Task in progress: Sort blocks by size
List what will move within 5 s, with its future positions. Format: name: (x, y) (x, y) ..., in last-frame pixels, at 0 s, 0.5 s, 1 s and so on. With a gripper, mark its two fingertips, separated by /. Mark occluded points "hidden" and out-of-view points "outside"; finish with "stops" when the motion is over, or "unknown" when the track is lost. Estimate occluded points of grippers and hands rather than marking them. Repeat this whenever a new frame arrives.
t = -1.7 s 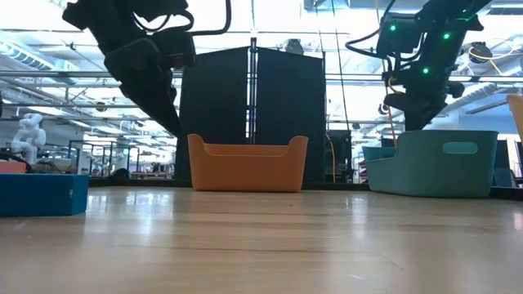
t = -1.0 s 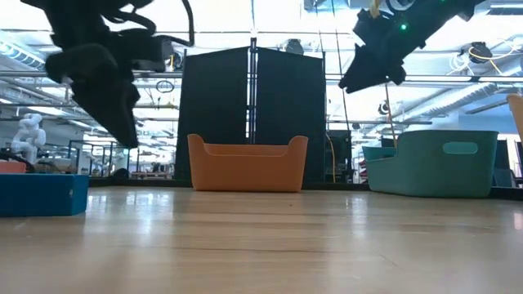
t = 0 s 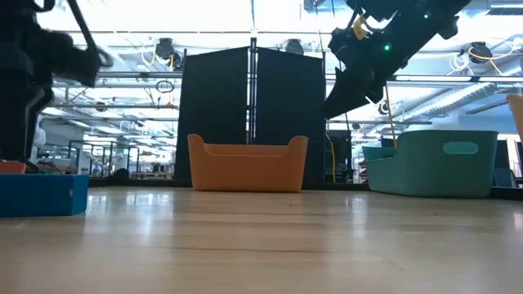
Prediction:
orange-red wedge block: (8, 169) (8, 168) (48, 148) (114, 118) (171, 100) (231, 86) (265, 79) (275, 74) (279, 71) (335, 56) (448, 54)
robot's left gripper: (20, 158)/(13, 159) outside (8, 169)/(7, 169) (112, 104)/(112, 103) (169, 78)/(170, 77) (224, 72)/(225, 72) (260, 66)/(260, 65) (264, 62)/(265, 61) (265, 63)/(267, 57) (230, 60)/(230, 39) (186, 95)/(181, 78)
robot's right gripper: (321, 115)/(326, 117) (318, 111)/(323, 114) (313, 106)/(317, 111) (281, 60)/(280, 65) (270, 68)/(272, 70) (271, 68)/(274, 66) (276, 79)/(282, 72) (278, 78)/(281, 74) (281, 79)/(282, 76) (337, 62)/(334, 62) (465, 53)/(447, 65)

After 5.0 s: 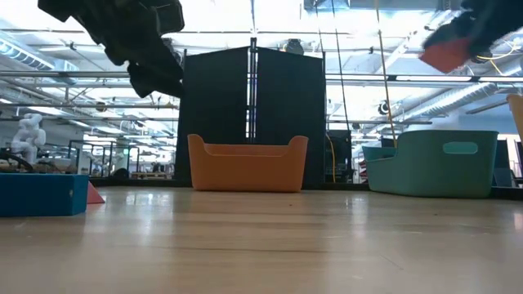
red triangular prism block: (78, 193) (78, 193) (78, 193) (78, 193) (80, 193) (81, 193) (92, 189) (116, 179) (143, 164) (181, 131) (221, 113)
robot's left gripper: (186, 95)/(181, 78) (176, 108)/(172, 94) (154, 126)/(146, 116) (145, 129)/(134, 120) (113, 137)/(84, 134) (93, 172)/(62, 175) (91, 190)/(60, 196) (96, 191)/(77, 195) (149, 158)/(140, 154) (186, 123)/(181, 112) (213, 119)/(209, 105)
robot's right gripper: (465, 53)/(447, 65) outside outside outside outside outside outside outside (458, 5)/(430, 20) (347, 65)/(337, 58) (282, 93)/(275, 81)

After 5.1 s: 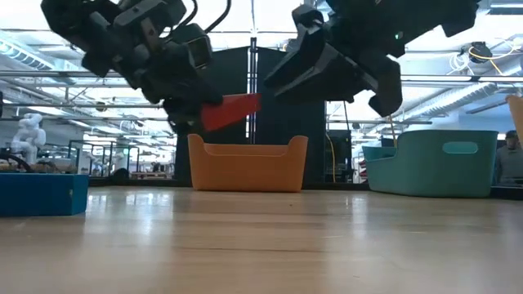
red triangular prism block: (230, 111) (265, 108) (270, 104) (275, 107) (314, 100) (427, 25) hidden hidden hidden hidden hidden
robot's left gripper: (222, 117)/(218, 104) (259, 115)/(255, 100) (267, 112)/(262, 98) (268, 117)/(264, 98) (264, 92)/(257, 63) (225, 146)/(220, 124) (196, 164)/(187, 151) (171, 172)/(153, 160) (164, 153)/(139, 131) (78, 174)/(43, 168) (37, 174)/outside
robot's right gripper: (276, 98)/(268, 85) (271, 110)/(262, 98) (270, 108)/(268, 105) (277, 114)/(275, 111) (317, 104)/(314, 101) (429, 34)/(422, 36) outside outside outside outside outside

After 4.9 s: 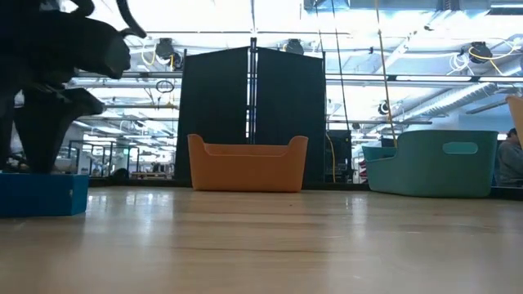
green block: hidden hidden hidden hidden (162, 153) (205, 120) (219, 108) (238, 104) (263, 105) (305, 93) (420, 29)
robot's left gripper: (42, 174)/outside (16, 195)/outside (13, 212)/outside (70, 204)/(51, 205) (181, 160)/(172, 149) (212, 133)/(204, 119) (228, 113)/(220, 97) (242, 107)/(233, 90) (252, 100)/(238, 74) (226, 123)/(210, 91) (180, 143)/(160, 117)
robot's right gripper: outside outside outside (423, 23)/(410, 23) (351, 95)/(342, 85) (270, 106)/(263, 92) (248, 108)/(232, 82) (240, 95)/(230, 84) (242, 99)/(235, 91) (300, 93)/(291, 88) (420, 25)/(404, 32)

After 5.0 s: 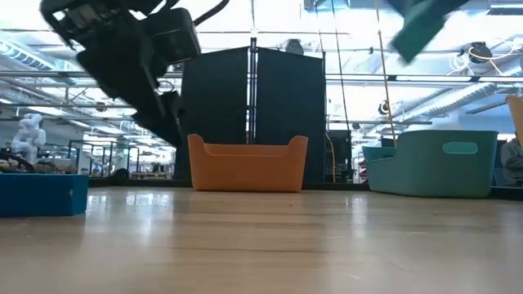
blue rectangular block: (42, 195) (42, 195) (42, 195) (42, 195) (42, 195) (89, 176) (136, 157) (183, 137) (213, 112) (227, 97) (235, 93)
robot's left gripper: (180, 143)/(160, 117) (142, 153)/(115, 129) (139, 153)/(114, 128) (83, 179)/(51, 159) (76, 176)/(43, 161) (63, 207)/(35, 204) (95, 195)/(91, 194) (191, 149)/(189, 144) (226, 119)/(224, 112) (235, 105)/(233, 97) (242, 103)/(241, 95)
robot's right gripper: (420, 25)/(404, 32) outside outside outside outside outside outside outside (399, 70)/(383, 68) (334, 116)/(323, 108) (290, 102)/(275, 83)

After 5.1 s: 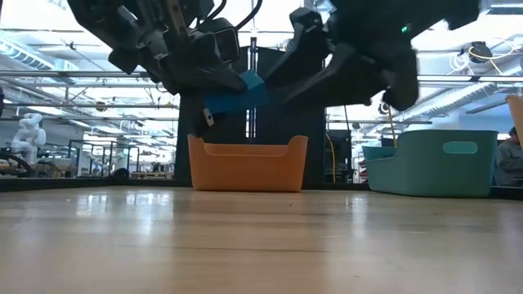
blue rectangular block: (236, 93) (238, 95) (248, 85) (250, 91) (299, 84) hidden hidden hidden hidden hidden hidden
robot's left gripper: (243, 101)/(242, 94) (245, 103)/(244, 96) (257, 92)/(255, 85) (270, 92)/(268, 73) (241, 96)/(235, 69) (190, 119)/(182, 105) (167, 107)/(150, 90) (146, 116)/(127, 99) (129, 124)/(106, 107) (76, 137)/(38, 121) outside
robot's right gripper: (284, 106)/(267, 86) (264, 95)/(250, 79) (259, 95)/(248, 82) (260, 96)/(252, 88) (307, 89)/(297, 86) (437, 15)/(415, 33) outside outside outside outside outside

